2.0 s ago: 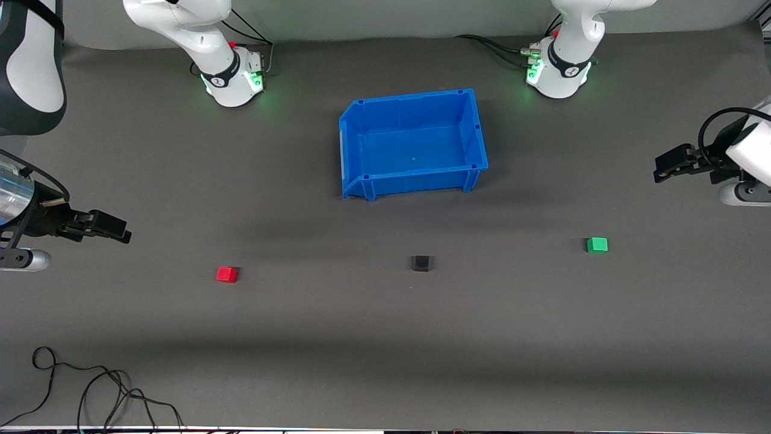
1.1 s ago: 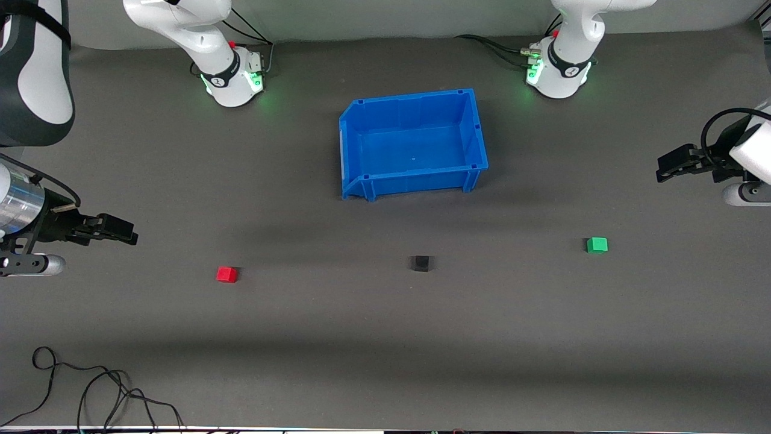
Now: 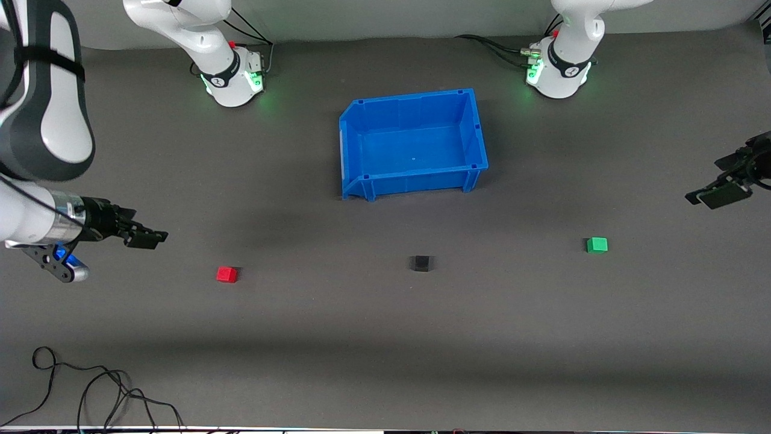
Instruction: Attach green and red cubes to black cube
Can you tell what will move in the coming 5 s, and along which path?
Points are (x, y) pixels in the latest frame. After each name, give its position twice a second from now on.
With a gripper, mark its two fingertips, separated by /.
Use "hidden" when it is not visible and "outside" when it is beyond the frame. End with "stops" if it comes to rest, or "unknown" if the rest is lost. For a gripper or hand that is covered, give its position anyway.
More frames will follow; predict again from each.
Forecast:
red cube: (227, 275) (227, 275) (227, 275) (227, 275) (227, 275) (228, 274) (238, 271) (248, 267) (295, 267) (346, 268) (382, 270)
green cube: (598, 245) (598, 245) (598, 245) (598, 245) (598, 245) (598, 245) (600, 250) (602, 255) (553, 262) (500, 269) (457, 272)
robot's left gripper: (691, 198)/(718, 167) (708, 217)/(709, 174) (669, 258)/(663, 219) (634, 270)/(628, 235) (620, 262)/(613, 230) (610, 260)/(604, 230) (606, 260)/(600, 234) (606, 260)/(603, 248) (569, 279)/(566, 266) (498, 279)/(498, 266) (457, 282)/(457, 270)
robot's right gripper: (135, 215)/(164, 236) (170, 236)/(195, 255) (180, 262)/(212, 264) (202, 266)/(229, 272) (207, 275)/(233, 282) (216, 279)/(237, 284) (222, 281)/(233, 284) (237, 270)/(247, 277) (295, 267)/(302, 278) (332, 271)/(335, 284) (381, 266)/(383, 279)

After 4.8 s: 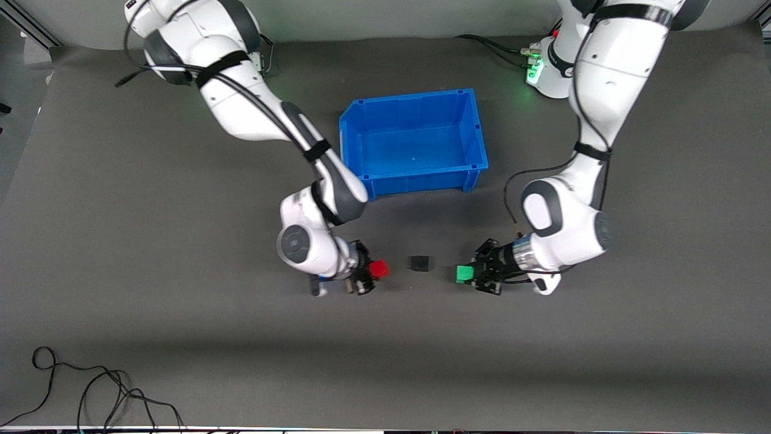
red cube: (378, 269) (388, 271) (394, 269) (400, 267) stops
green cube: (465, 274) (444, 270) (439, 271) (434, 271) (432, 270) stops
robot's left gripper: (466, 282)/(466, 270) (446, 278)/(445, 266) (436, 274)/(436, 261) (436, 279)/(434, 266) (433, 277)/(432, 265) (431, 276)/(429, 259) (460, 292)/(458, 260) (556, 286)/(563, 253) (625, 251)/(648, 224) (660, 219)/(701, 209) (651, 196)/(701, 196)
robot's right gripper: (372, 266)/(375, 279) (383, 268)/(385, 280) (394, 263)/(396, 276) (398, 263)/(399, 276) (397, 264)/(398, 276) (397, 265)/(398, 278) (396, 265)/(398, 279) (393, 262)/(396, 293) (376, 270)/(383, 302) (335, 248)/(354, 275) (245, 227)/(271, 245)

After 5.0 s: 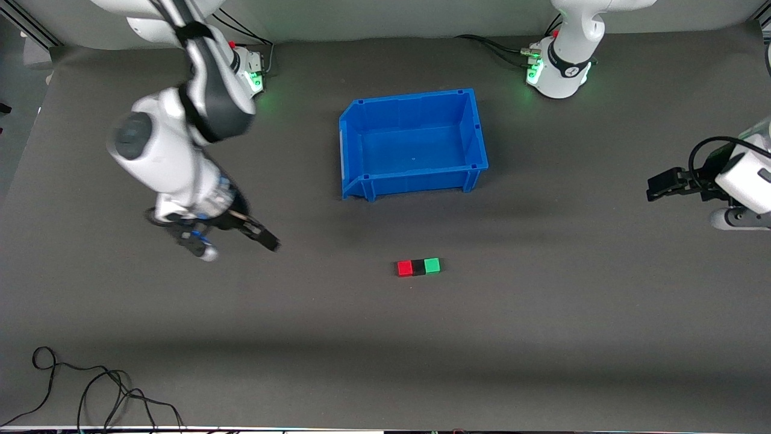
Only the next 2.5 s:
robot's right gripper: (252, 229)/(278, 248) (156, 219)/(189, 225) (141, 220)/(180, 223) (129, 217)/(173, 216) (108, 218)/(153, 218) (88, 205)/(131, 204)

